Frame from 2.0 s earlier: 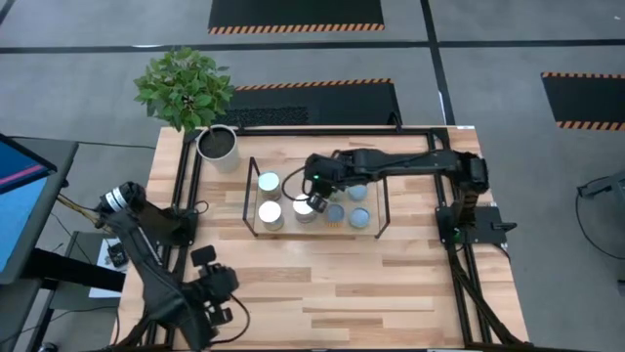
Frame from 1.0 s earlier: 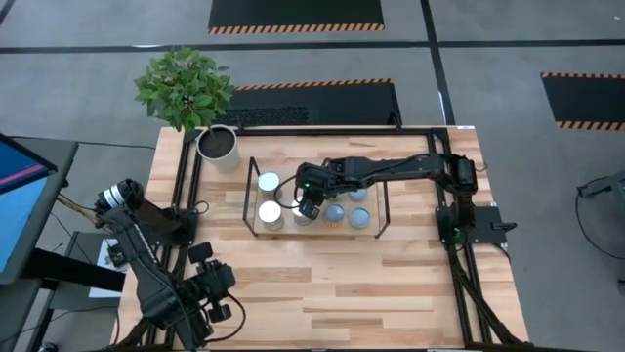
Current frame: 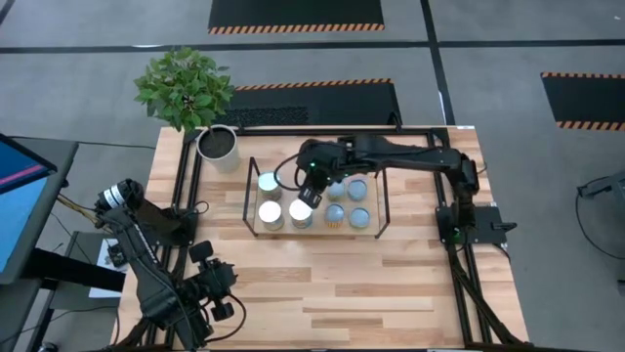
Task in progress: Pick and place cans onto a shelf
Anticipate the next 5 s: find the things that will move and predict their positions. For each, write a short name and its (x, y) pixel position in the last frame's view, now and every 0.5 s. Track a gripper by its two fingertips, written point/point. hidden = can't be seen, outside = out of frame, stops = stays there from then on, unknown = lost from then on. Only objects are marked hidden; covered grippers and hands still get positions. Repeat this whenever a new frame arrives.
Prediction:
robot's left gripper: (234, 266)/(237, 273) (231, 273)/(234, 280) (226, 288)/(228, 296) (252, 307)/(252, 316) (262, 321)/(261, 331) (285, 346)/outside (284, 303)/(281, 311) (250, 277)/(245, 283) (239, 242)/(234, 248) (246, 227)/(243, 233) (249, 224)/(246, 230)
robot's right gripper: (303, 183)/(307, 177) (333, 242)/(334, 234) (366, 288)/(365, 278) (378, 331)/(376, 319) outside/(358, 348) outside/(351, 347) (358, 317)/(353, 308) (386, 282)/(380, 274) (406, 255)/(400, 249) (403, 244)/(398, 237) (409, 239)/(404, 232)

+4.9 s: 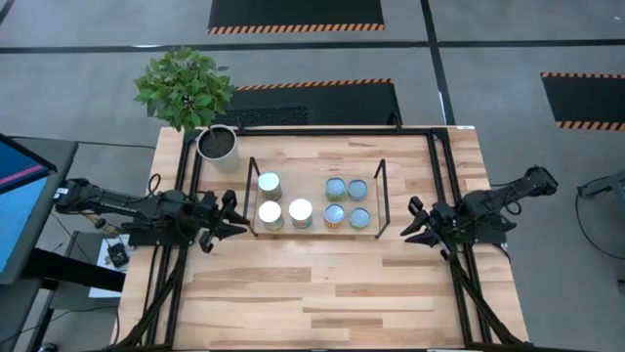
robot's left gripper: (250, 224)/(247, 230) (244, 223)/(241, 229) (241, 225)/(238, 232) (238, 219)/(236, 226) (236, 216)/(234, 223) (241, 217)/(239, 224) stops

